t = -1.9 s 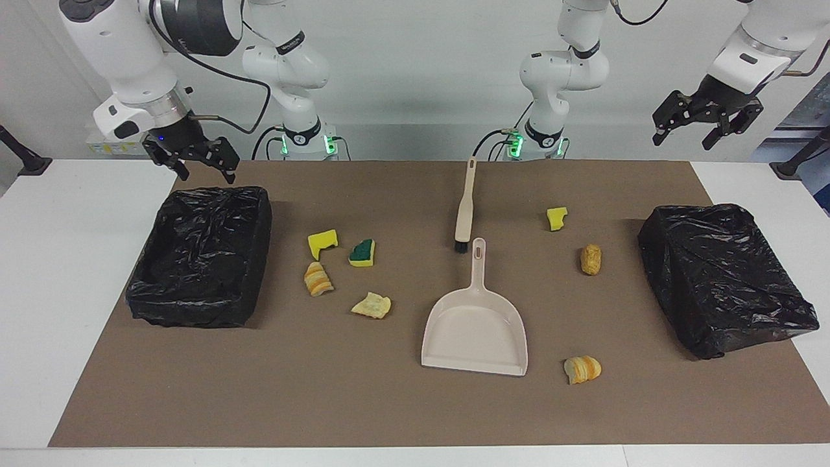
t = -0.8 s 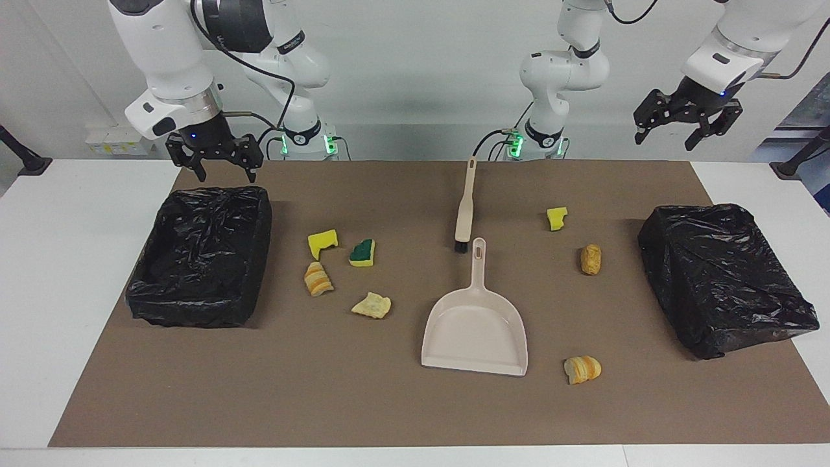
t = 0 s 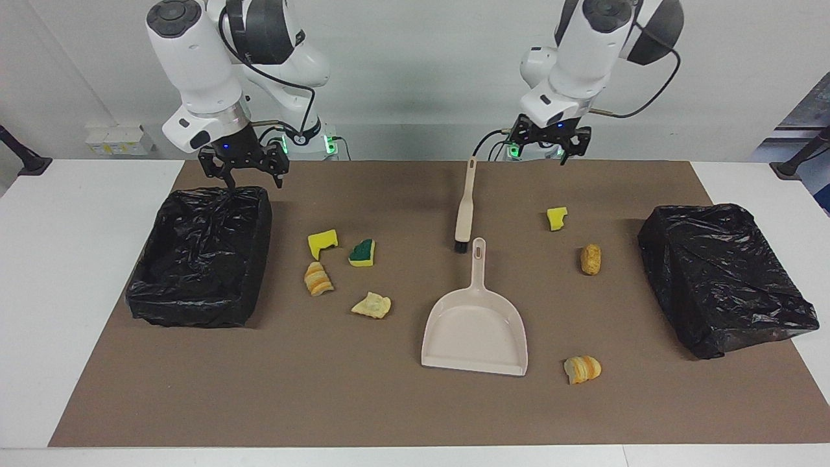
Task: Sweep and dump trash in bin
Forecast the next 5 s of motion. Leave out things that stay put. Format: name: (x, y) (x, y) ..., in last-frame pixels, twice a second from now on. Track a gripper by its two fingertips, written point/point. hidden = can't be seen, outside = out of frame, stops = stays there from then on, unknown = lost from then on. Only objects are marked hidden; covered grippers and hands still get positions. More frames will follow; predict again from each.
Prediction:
beige hand brush with black bristles: (464, 210) (464, 210) (464, 210) (466, 210) (478, 212) (519, 225) (587, 263) (625, 329) (644, 360) (625, 355) (608, 340)
striped croissant piece: (582, 370) (582, 370) (582, 370) (582, 370) (582, 370) (582, 370) (582, 370) (582, 370) (582, 369) (581, 364) (578, 350)
robot's left gripper: (520, 155)/(560, 163) (485, 172)/(521, 177) (461, 182)/(493, 186) (462, 185)/(484, 187) (470, 191)/(479, 192) (501, 191)/(511, 191) (580, 226)/(591, 226) (624, 292)/(636, 296) (669, 326)/(682, 332) (643, 335)/(655, 342) (636, 311)/(646, 318)
robot's right gripper: (235, 188)/(278, 186) (265, 209)/(307, 205) (322, 237)/(362, 231) (345, 239)/(385, 235) (351, 240)/(391, 237) (357, 240)/(397, 238) (408, 257)/(446, 259) (438, 278)/(476, 279) (458, 258)/(491, 259) (455, 263)/(479, 265) (456, 264)/(477, 266)

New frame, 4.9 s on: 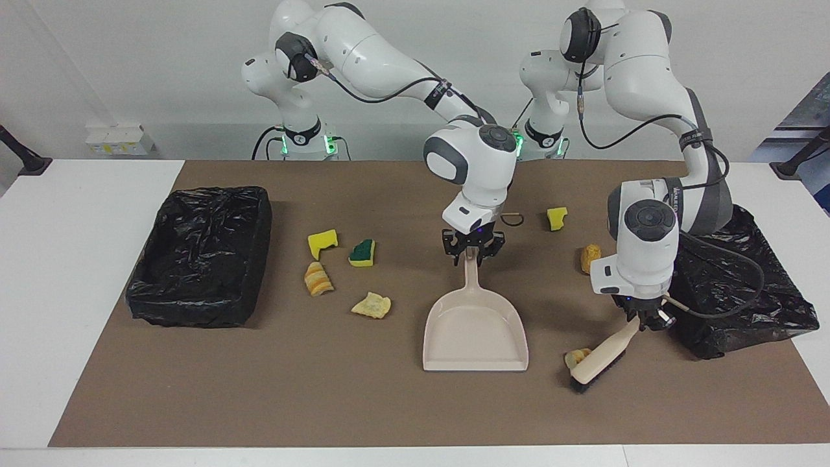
beige dustpan: (475, 324) (469, 326) (450, 335) (456, 333) (455, 328) (430, 297) (431, 268) (429, 257) (429, 253) stops
beige hand brush with black bristles: (610, 352) (602, 294) (570, 237) (584, 216) (600, 198) (618, 197) (603, 206) (567, 214) (527, 223) (482, 227) (457, 224)
yellow sponge piece: (556, 218) (556, 218) (556, 218) (556, 218) (556, 218) (556, 218) (556, 218) (549, 222) (513, 229) (463, 241) (418, 259)
striped croissant piece: (580, 361) (573, 307) (548, 258) (545, 249) (543, 244) (543, 244) (543, 244) (543, 244) (513, 256) (482, 265) (469, 268)
robot's left gripper: (634, 320)/(644, 327) (628, 262)/(638, 269) (591, 206)/(600, 211) (578, 170)/(588, 174) (599, 161)/(610, 162) (602, 171)/(612, 168) (580, 182)/(588, 178) (544, 195)/(552, 191) (510, 210)/(518, 208) (468, 205)/(477, 204) (434, 206)/(443, 206)
robot's right gripper: (456, 264)/(478, 265) (458, 266)/(471, 267) (437, 270)/(450, 270) (421, 277)/(433, 273) (394, 294)/(401, 285) (374, 285)/(376, 274) (375, 261)/(375, 250) (373, 253)/(373, 244) (375, 247)/(375, 237) stops

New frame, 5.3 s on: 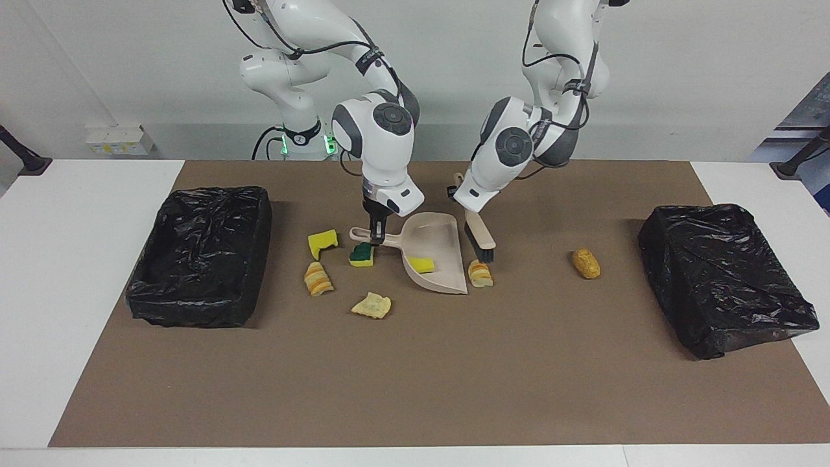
beige dustpan: (429, 250) (429, 250) (427, 249) (427, 249) (430, 249) (437, 249) (437, 249) (437, 249) (433, 251) (413, 259) (384, 257)
beige hand brush with black bristles: (476, 226) (545, 242) (602, 243) (626, 235) (610, 244) (569, 244) (506, 240) (476, 232) (472, 215) (491, 197) (466, 189)
yellow sponge piece: (421, 265) (421, 265) (419, 262) (419, 262) (423, 262) (430, 263) (431, 263) (429, 263) (427, 265) (405, 274) (375, 274)
brown oval bread roll: (586, 263) (586, 263) (586, 263) (586, 263) (586, 263) (550, 261) (486, 252) (436, 242) (434, 241) (414, 248) (389, 246)
striped croissant piece: (480, 272) (480, 272) (480, 272) (480, 272) (480, 272) (485, 272) (476, 274) (452, 276) (447, 277) (428, 285) (400, 286)
robot's left gripper: (462, 202)/(470, 201) (532, 214)/(542, 213) (586, 212)/(597, 211) (607, 207)/(617, 206) (596, 214)/(606, 214) (560, 214)/(569, 214) (499, 208)/(508, 209) (466, 203)/(476, 204) (466, 181)/(476, 182) (483, 168)/(492, 168) (459, 162)/(468, 162)
robot's right gripper: (374, 246)/(374, 236) (374, 245)/(375, 235) (373, 243)/(373, 233) (373, 243)/(373, 233) (376, 244)/(376, 234) (383, 246)/(383, 236) (383, 246)/(383, 236) (383, 246)/(383, 236) (380, 249)/(380, 238) (357, 257)/(357, 247) (321, 257)/(322, 246)

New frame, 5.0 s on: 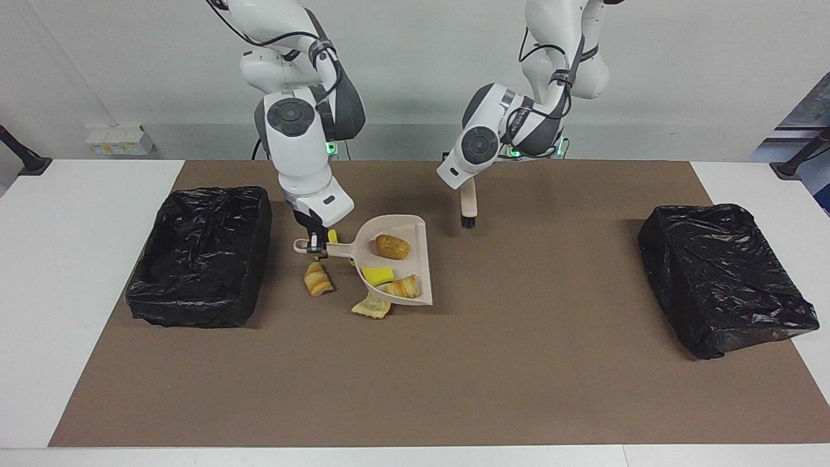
beige dustpan: (386, 258) (338, 243) (258, 230) (180, 219) (158, 229) (151, 219) (145, 207) (143, 199) (196, 215) (249, 240) (309, 265)
yellow sponge piece: (377, 275) (327, 261) (248, 248) (166, 236) (148, 245) (165, 243) (181, 237) (199, 245) hidden (198, 249) (198, 249)
brown oval bread roll: (392, 246) (344, 231) (267, 217) (189, 209) (181, 224) (211, 229) (241, 231) (241, 231) hidden hidden (241, 231)
striped croissant piece: (402, 287) (355, 273) (275, 258) (193, 249) (166, 263) (198, 272) (227, 279) stops
robot's left gripper: (461, 163)/(470, 163) (447, 153)/(456, 153) (451, 158)/(459, 158) (451, 164)/(459, 163) (453, 178)/(474, 180) (498, 203)/(534, 209) (598, 211)/(642, 215) (644, 168)/(692, 172) (636, 149)/(683, 154) stops
robot's right gripper: (324, 257)/(325, 246) (269, 243)/(271, 231) (181, 232)/(184, 220) (97, 212)/(101, 201) (75, 204)/(82, 193) (93, 193)/(99, 180) (73, 181)/(77, 167) (61, 162)/(65, 148) (120, 183)/(127, 172) (181, 195)/(192, 185) (263, 211)/(276, 205)

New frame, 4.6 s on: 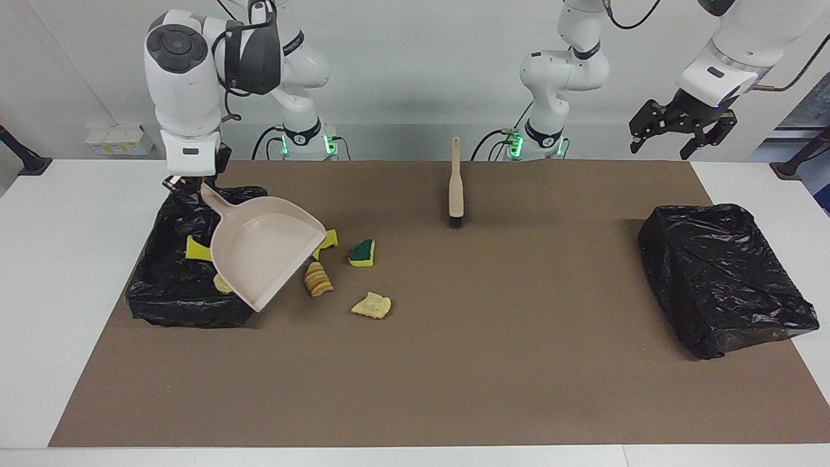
beige dustpan: (261, 245) (324, 271) (366, 288) (414, 301) (451, 307) (466, 307) stops
robot's left gripper: (637, 149)/(683, 155) (637, 149)/(683, 155) (637, 149)/(683, 155) (637, 149)/(683, 155) (637, 149)/(683, 155) (637, 149)/(684, 155) (637, 149)/(684, 155) (635, 153)/(682, 159) (558, 207)/(604, 213) (502, 239)/(543, 243) (466, 245)/(503, 248)
robot's right gripper: (198, 198)/(209, 189) (283, 213)/(296, 208) (344, 225)/(357, 222) (397, 235)/(410, 234) (445, 253)/(457, 253) (456, 245)/(475, 246) (430, 240)/(469, 243) (375, 235)/(416, 239) (307, 240)/(351, 240) (200, 230)/(249, 226) (172, 215)/(221, 215)

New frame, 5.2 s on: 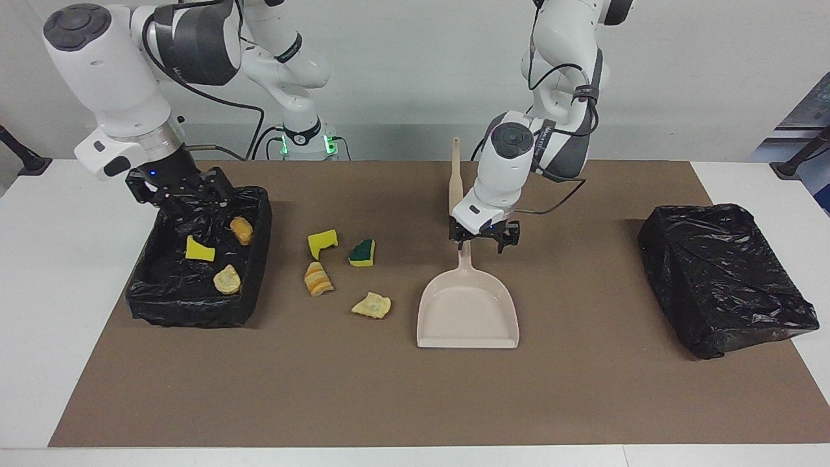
beige dustpan: (467, 305) (467, 305) (467, 305) (476, 306) (498, 300) (503, 292) (502, 299) (502, 296) (498, 290) (494, 284) (494, 284)
robot's left gripper: (461, 248)/(498, 251) (450, 256)/(486, 258) (459, 260)/(479, 261) (474, 258)/(486, 260) (526, 253)/(537, 260) (549, 263)/(555, 273) (549, 276)/(553, 288) (550, 276)/(554, 288) (549, 273)/(553, 284) (538, 267)/(541, 278) (539, 265)/(542, 277)
robot's right gripper: (172, 214)/(221, 213) (177, 207)/(225, 207) (175, 192)/(223, 193) (171, 181)/(219, 181) (177, 181)/(225, 181) (248, 174)/(294, 170) (297, 172)/(338, 165) (365, 175)/(404, 171) (415, 179)/(450, 181) (440, 174)/(472, 178) (443, 168)/(474, 171)

